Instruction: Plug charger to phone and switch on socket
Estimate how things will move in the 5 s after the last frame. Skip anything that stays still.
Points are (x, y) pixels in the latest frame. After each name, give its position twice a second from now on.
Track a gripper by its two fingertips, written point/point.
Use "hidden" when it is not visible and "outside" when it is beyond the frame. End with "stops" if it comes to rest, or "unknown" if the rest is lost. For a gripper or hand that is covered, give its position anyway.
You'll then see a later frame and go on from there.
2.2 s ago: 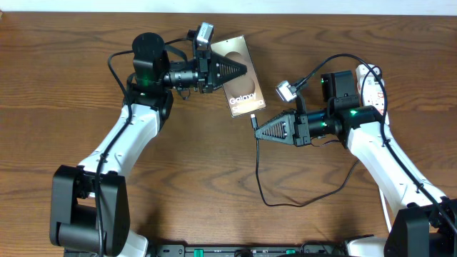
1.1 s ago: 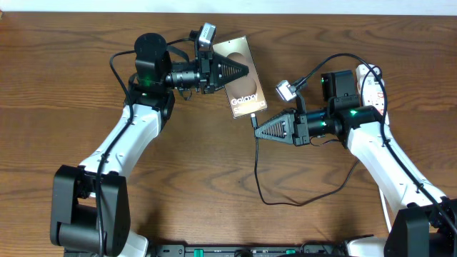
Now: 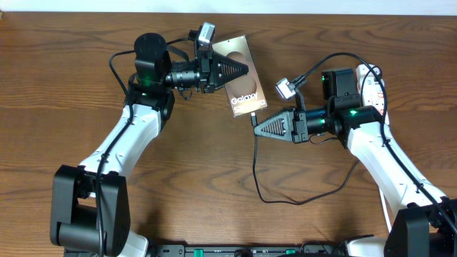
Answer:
Galaxy smartphone: (239, 76) (239, 76) (240, 77) (239, 79) (239, 80) (235, 76) (219, 72) (211, 82) (208, 96) (208, 102) (207, 105)
black charging cable: (308, 171) (307, 171) (306, 172) (303, 171) (302, 172) (302, 171) (300, 172) (314, 178) (328, 183) stops
robot's left gripper: (248, 70)/(248, 70) (248, 70)/(248, 70) (248, 71)/(248, 71) (248, 73)/(248, 73) (248, 76)/(248, 76) (246, 74)/(246, 74) (221, 55)/(221, 55) (215, 79)/(215, 79) (213, 90)/(214, 90) (211, 97)/(212, 96) (211, 99)/(212, 99)
robot's right gripper: (256, 130)/(256, 130) (255, 128)/(255, 128) (254, 129)/(254, 129) (250, 130)/(250, 130) (250, 129)/(250, 129) (250, 126)/(250, 126) (249, 125)/(249, 125) (290, 144)/(290, 144) (313, 137)/(313, 137) (281, 141)/(295, 142) (281, 147)/(289, 148)

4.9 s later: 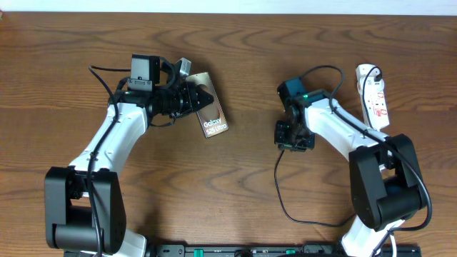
Galaxy smartphone: (207, 105) (207, 105) (213, 90) (223, 80) (232, 85) (237, 87) (241, 89) (241, 86) stops
black charging cable: (328, 183) (328, 183) (325, 181) (320, 179) (313, 179) (311, 179) (313, 178) stops
robot's left gripper: (211, 99)/(212, 99) (211, 99)/(212, 99) (211, 81)/(211, 81) (230, 74)/(231, 74) (241, 81)/(242, 81) (246, 84)/(247, 83) (249, 83)/(250, 83) (248, 80)/(249, 80) stops
robot's right gripper: (282, 147)/(290, 149) (283, 145)/(283, 145) (284, 137)/(284, 137) (263, 139)/(263, 139) (250, 148)/(250, 148) (250, 147)/(250, 147) (258, 140)/(258, 140) (257, 138)/(257, 138) (256, 135)/(256, 135) stops

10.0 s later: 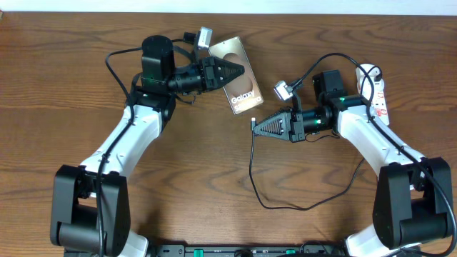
Galaxy smartphone: (236, 76) (220, 98) (205, 118) (202, 118) (201, 119) (201, 120) (204, 115) (211, 105) (218, 95) (226, 87) (235, 79)
black charging cable: (308, 173) (317, 179) (326, 184) (331, 186) (334, 186) (335, 186) (335, 184) (333, 178) (331, 173) (328, 172) (323, 172)
robot's left gripper: (243, 69)/(243, 69) (238, 106)/(239, 106) (205, 116)/(206, 116) (202, 116)/(203, 116) (201, 118)/(202, 117) (201, 119)/(202, 118) (201, 119)/(202, 119) (204, 119)/(205, 118) (223, 90)/(224, 90) (233, 70)/(233, 69) (248, 67)/(248, 67)
robot's right gripper: (255, 129)/(255, 129) (253, 120)/(253, 120) (286, 144)/(286, 144) (304, 141)/(316, 141) (286, 147)/(306, 150) (297, 151)/(298, 151) (296, 150)/(302, 151) (295, 150)/(295, 150) (284, 127)/(284, 127) (275, 128)/(275, 128) (266, 134)/(266, 134)

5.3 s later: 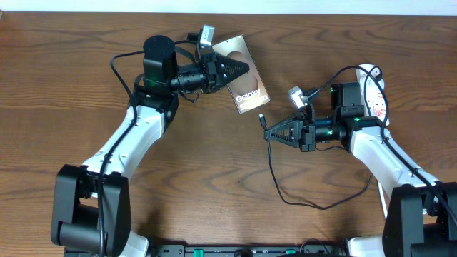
Galaxy smartphone: (241, 74) (247, 78) (248, 79) (248, 79) (249, 80) (250, 80) (250, 78) (249, 80) (249, 86) (241, 97) (216, 106)
black charging cable: (321, 171) (321, 171) (321, 171) (321, 171) (321, 171) (320, 171) (319, 171) (316, 173) (312, 173) stops
robot's left gripper: (248, 68)/(248, 67) (255, 72)/(256, 72) (256, 73)/(256, 72) (256, 74)/(257, 74) (257, 74)/(257, 74) (259, 74)/(259, 74) (261, 74)/(261, 74) (261, 70)/(261, 70) (255, 81)/(256, 81) (256, 95)/(257, 95) (221, 103)/(222, 103)
robot's right gripper: (266, 133)/(266, 133) (266, 133)/(266, 133) (266, 133)/(266, 133) (266, 132)/(266, 132) (266, 131)/(266, 131) (266, 129)/(266, 129) (265, 125)/(265, 125) (265, 115)/(265, 115) (264, 119)/(264, 119) (295, 137)/(295, 137) (278, 119)/(301, 119)

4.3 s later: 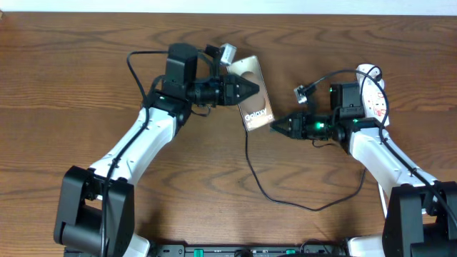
Galaxy smartphone: (251, 94) (226, 103) (201, 111) (199, 116) (199, 117) (199, 118) (199, 118) (201, 116) (209, 107) (221, 94) (233, 81)
black charging cable: (308, 173) (308, 173) (308, 173) (314, 176) (322, 175) (330, 175) (333, 175) (334, 175) (333, 176) (327, 175) (320, 174)
robot's left gripper: (258, 88)/(259, 88) (236, 105)/(236, 105) (201, 107)/(202, 106) (199, 111)/(200, 111) (199, 111)/(200, 111) (199, 112)/(200, 112) (198, 113)/(199, 113) (199, 114)/(200, 113) (213, 100)/(214, 99) (231, 77)/(231, 77) (241, 71)/(242, 71)
robot's right gripper: (273, 125)/(273, 125) (296, 134)/(316, 138) (251, 131)/(276, 126) (261, 152)/(292, 143) (298, 143)/(330, 142) (299, 127)/(316, 131) (302, 126)/(312, 129) (307, 124)/(308, 124) (301, 131)/(301, 131) (277, 121)/(277, 121) (263, 134)/(263, 134)

